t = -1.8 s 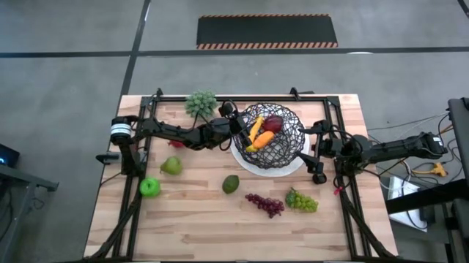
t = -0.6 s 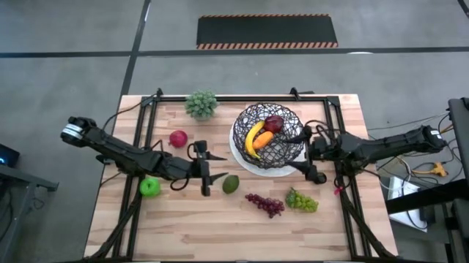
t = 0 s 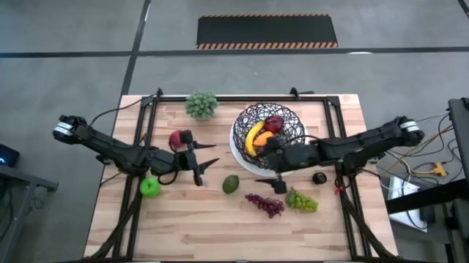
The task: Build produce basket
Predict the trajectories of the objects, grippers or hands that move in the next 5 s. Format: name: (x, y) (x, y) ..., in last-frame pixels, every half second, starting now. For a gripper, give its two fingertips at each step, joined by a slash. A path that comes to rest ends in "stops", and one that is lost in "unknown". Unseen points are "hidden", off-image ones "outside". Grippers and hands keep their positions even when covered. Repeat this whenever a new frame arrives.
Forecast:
dark green avocado: (231, 184) hidden hidden hidden hidden hidden (227, 176) (246, 146) (271, 139) (280, 140) (280, 141)
robot's left gripper: (216, 146)/(219, 157) (206, 140)/(210, 151) (202, 139)/(205, 150) stops
robot's right gripper: (255, 180)/(252, 159) (239, 188)/(234, 169) (231, 193)/(225, 176) (231, 195)/(225, 179) (230, 190)/(225, 173) (230, 191)/(226, 178) (223, 186)/(220, 174) (244, 146)/(246, 134) (269, 142)/(272, 131) (276, 144)/(280, 133) (278, 142)/(283, 130)

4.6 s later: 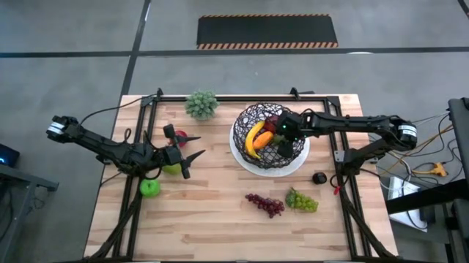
red grape bunch: (266, 205) (266, 205) (266, 205) (266, 205) (266, 205) (266, 205) (266, 205) (266, 205) (265, 205) (261, 203) (255, 181)
robot's right gripper: (277, 143)/(281, 133) (277, 142)/(283, 129) (272, 139)/(278, 126) (262, 162)/(266, 147) (262, 200)/(267, 187) (269, 212)/(276, 198) (262, 214)/(269, 199) (262, 214)/(269, 200) (264, 210)/(266, 205) (259, 204)/(259, 203) (254, 180)/(254, 180)

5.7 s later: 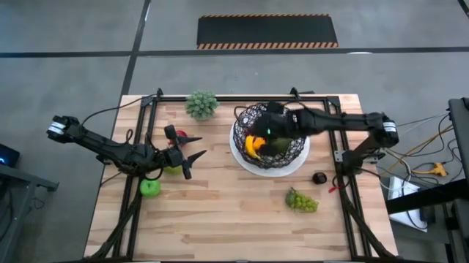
robot's left gripper: (202, 138)/(206, 149) (202, 138)/(206, 149) (202, 138)/(206, 149) (202, 138)/(206, 149) (202, 138)/(206, 149) (202, 138)/(206, 149) (202, 138)/(206, 149) (203, 147)/(207, 157) (187, 160)/(190, 169) (166, 163)/(167, 173) (161, 160)/(163, 171)
robot's right gripper: (258, 129)/(258, 128) (260, 118)/(260, 118) (255, 120)/(255, 120) (253, 121)/(253, 120) (254, 117)/(253, 110) (257, 131)/(258, 124) (249, 159)/(249, 153) (256, 179)/(256, 174) (259, 181)/(259, 176) stops

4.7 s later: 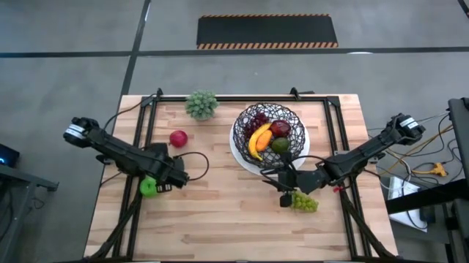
green pear: hidden hidden hidden hidden hidden (199, 167) (225, 165) (231, 169) (236, 172) stops
robot's left gripper: (164, 162)/(165, 172) (161, 157)/(163, 170) (164, 159)/(167, 173) (176, 163)/(179, 176) (179, 165)/(181, 175) (196, 162)/(198, 169) (227, 161)/(229, 170) (237, 165)/(238, 175) (242, 167)/(243, 176) (245, 169)/(246, 178) (245, 169)/(246, 179)
robot's right gripper: (263, 181)/(263, 176) (263, 182)/(263, 176) (263, 182)/(263, 175) (263, 184)/(263, 177) (263, 184)/(263, 177) (261, 184)/(261, 178) (250, 188)/(250, 182) (245, 186)/(247, 169) (240, 185)/(243, 166) (239, 184)/(241, 165) (239, 183)/(240, 169)

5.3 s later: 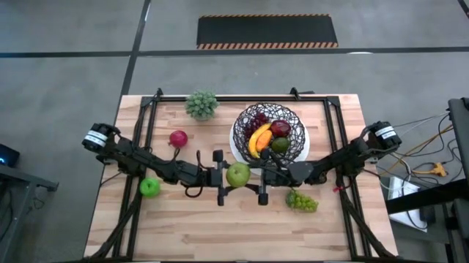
green pear: (238, 175) (241, 175) (253, 156) (268, 134) (270, 141) (273, 148) (273, 150) (272, 152) stops
robot's left gripper: (245, 168)/(246, 181) (234, 158)/(236, 172) (219, 150)/(222, 164) (211, 142)/(215, 156) (204, 133)/(210, 145) (204, 132)/(210, 144) (204, 132)/(210, 145) (204, 133)/(210, 145) (211, 143)/(214, 156) (232, 150)/(233, 164) (255, 142)/(255, 155)
robot's right gripper: (239, 183)/(239, 169) (240, 182)/(240, 169) (249, 165)/(252, 153) (271, 146)/(277, 139) (280, 154)/(286, 147) (272, 154)/(277, 147) (271, 155)/(277, 147) (272, 154)/(278, 145) (270, 145)/(272, 139) (273, 153)/(274, 150) (284, 151)/(285, 149)

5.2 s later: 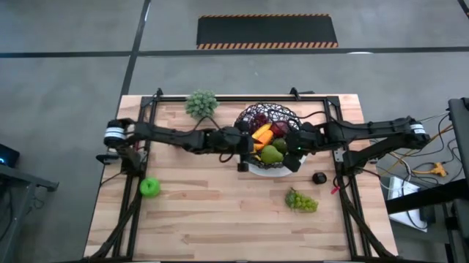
green pear: (271, 154) (270, 154) (270, 154) (269, 154) (266, 154) (263, 154) stops
robot's left gripper: (262, 144)/(262, 152) (269, 150)/(269, 150) (270, 148)/(270, 148) (269, 148)/(269, 148) (268, 148)/(268, 148) (262, 148)/(262, 148) (246, 145)/(246, 145) (236, 142)/(236, 142) (231, 141)/(231, 142) stops
robot's right gripper: (285, 150)/(287, 148) (287, 149)/(289, 147) (285, 151)/(286, 149) (283, 150)/(284, 148) (274, 156)/(275, 154) (272, 153)/(273, 151) (268, 149)/(270, 145) (268, 156)/(276, 148) (266, 161)/(273, 153) (267, 159)/(271, 155) (270, 155)/(270, 155)

